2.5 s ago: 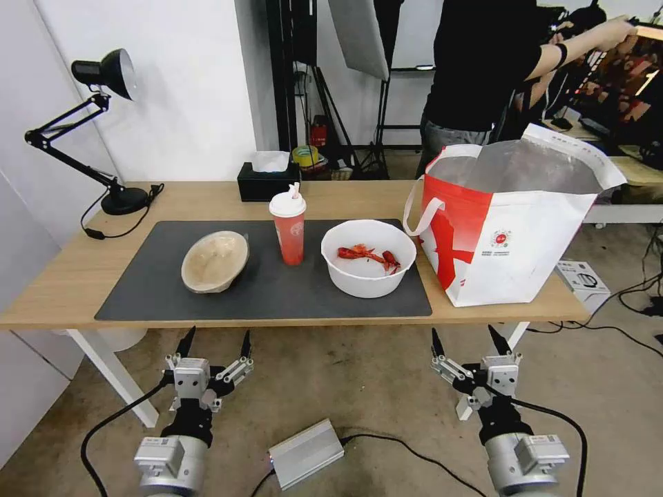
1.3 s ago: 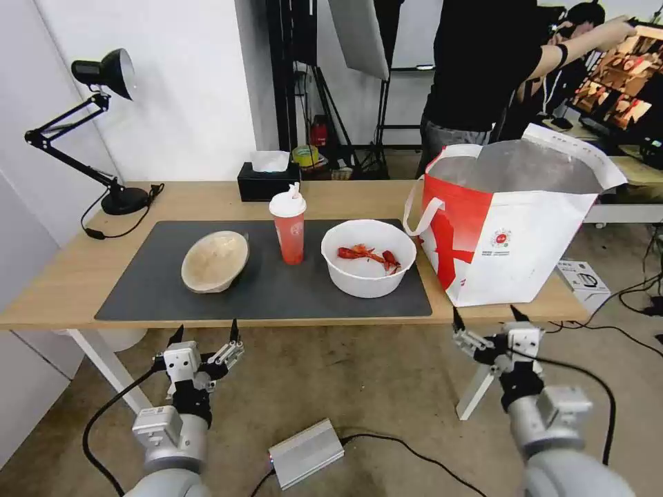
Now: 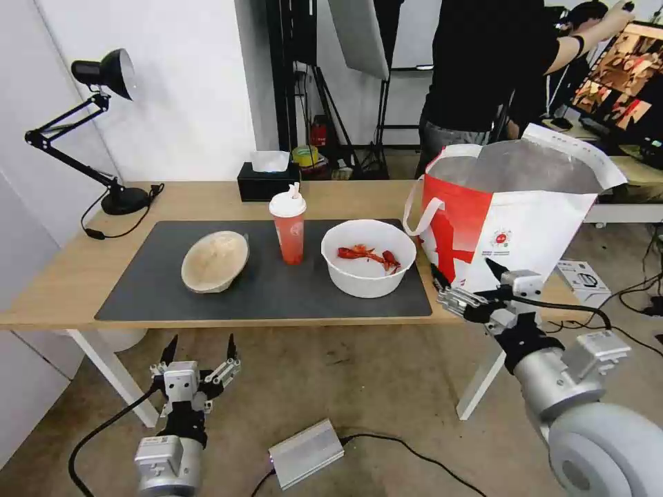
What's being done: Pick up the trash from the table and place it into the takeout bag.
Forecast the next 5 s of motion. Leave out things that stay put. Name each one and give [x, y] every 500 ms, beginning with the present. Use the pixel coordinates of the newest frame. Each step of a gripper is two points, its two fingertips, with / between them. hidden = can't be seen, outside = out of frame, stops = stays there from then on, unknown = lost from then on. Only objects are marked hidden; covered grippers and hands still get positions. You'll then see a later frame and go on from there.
robot's left gripper: [175, 340]/[233, 337] [173, 340]/[231, 336] [167, 342]/[226, 337] [164, 343]/[222, 337] [161, 343]/[219, 337] stops
robot's right gripper: [492, 263]/[436, 268] [424, 236]/[380, 256] [383, 234]/[351, 268] [384, 233]/[359, 267] [369, 232]/[344, 262] [360, 239]/[335, 267] [355, 247]/[329, 274] [356, 250]/[329, 276] [359, 255]/[332, 280] [362, 257]/[335, 281] [368, 254]/[340, 279]

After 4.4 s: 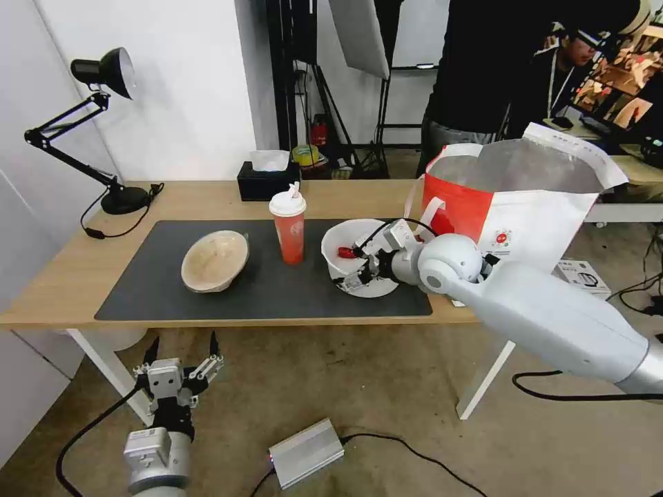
white plastic bowl with crayfish shells: [368, 258] [368, 258] [368, 258] [371, 256] [369, 252] [364, 250] [373, 257] [378, 256] [365, 262] [350, 271] [356, 244]
robot's right gripper: [362, 257]/[335, 281] [367, 254]/[339, 279] [367, 255]/[339, 280] [353, 263]/[337, 277] [340, 273]/[338, 274] [335, 275]/[334, 276] [340, 273]/[340, 273] [345, 272]/[345, 272] [327, 282]/[327, 282] [309, 297]/[309, 297] [317, 272]/[317, 272]

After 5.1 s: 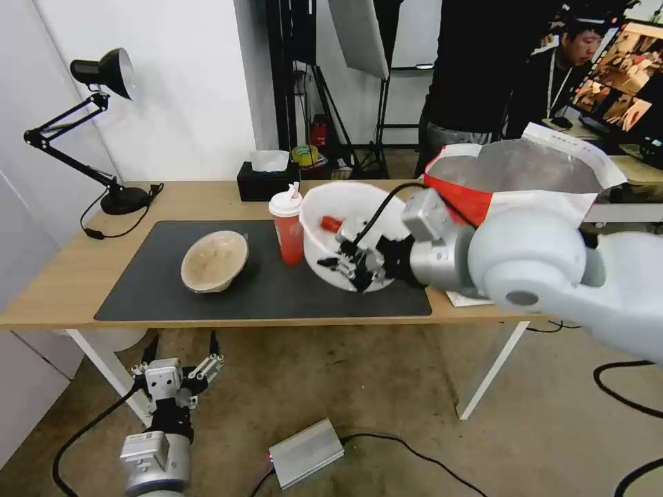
white plastic bowl with crayfish shells: [358, 236] [378, 183] [407, 140] [454, 127] [486, 134] [496, 140] [507, 146] [515, 150] [515, 145] [519, 141] [526, 144]
robot's right gripper: [321, 261]/[321, 261] [339, 211]/[339, 212] [368, 165]/[368, 165] [412, 147]/[412, 147] [450, 150]/[450, 151] [467, 160]/[467, 160] [477, 171]/[476, 171] [478, 172]/[477, 172] [475, 165]/[475, 165] [480, 158]/[479, 159] [484, 165]/[484, 165]

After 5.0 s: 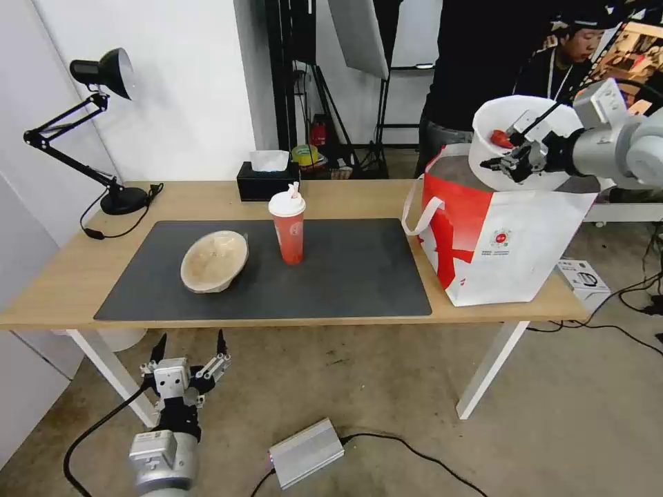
white plastic bowl with crayfish shells: [526, 144] [525, 150] [523, 154] [520, 160] [520, 165] hidden hidden hidden hidden hidden hidden
robot's right gripper: [484, 165]/[484, 165] [482, 172]/[482, 172] [479, 173]/[479, 173] [477, 181]/[477, 181] [478, 186]/[478, 186] [485, 179]/[474, 192] [496, 165]/[468, 198] [496, 106]/[456, 143] [465, 24]/[410, 62] [363, 104]/[312, 126] [412, 172]/[361, 198]

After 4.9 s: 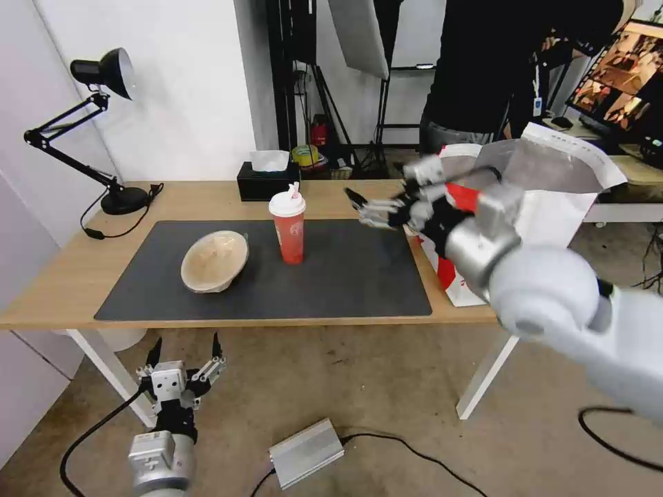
robot's right gripper: [397, 165]/[347, 190] [469, 214]/[413, 233] [499, 262]/[438, 269] [523, 286]/[461, 288] [509, 307]/[450, 310] [498, 315]/[442, 321] [497, 325]/[441, 329] [497, 331]/[443, 333] [484, 303]/[430, 308] [427, 256]/[380, 268] [361, 251]/[321, 268]

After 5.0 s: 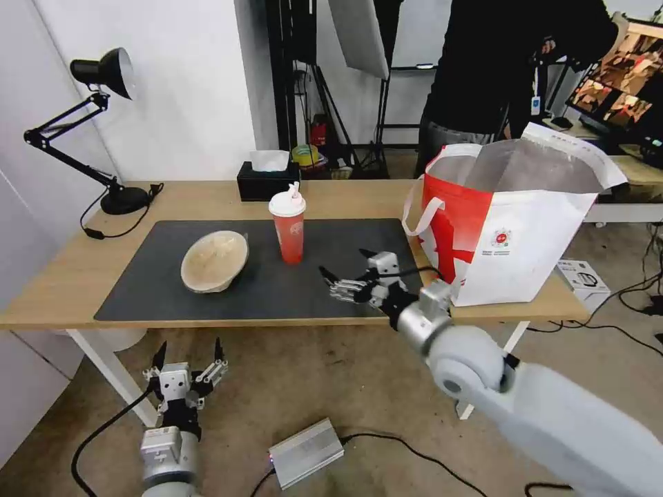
robot's left gripper: [164, 346]/[219, 340] [160, 347]/[216, 340] [156, 347]/[211, 340] [152, 347]/[208, 339] [152, 346]/[208, 338] [150, 345]/[206, 336] stops
robot's right gripper: [361, 251]/[321, 268] [335, 249]/[298, 267] [345, 234]/[308, 246] [335, 234]/[299, 244] [329, 236]/[293, 246] [325, 235]/[290, 245] [315, 234]/[280, 244] [314, 234]/[280, 244] [308, 233]/[274, 243] [304, 227]/[270, 237] [302, 228]/[271, 237]

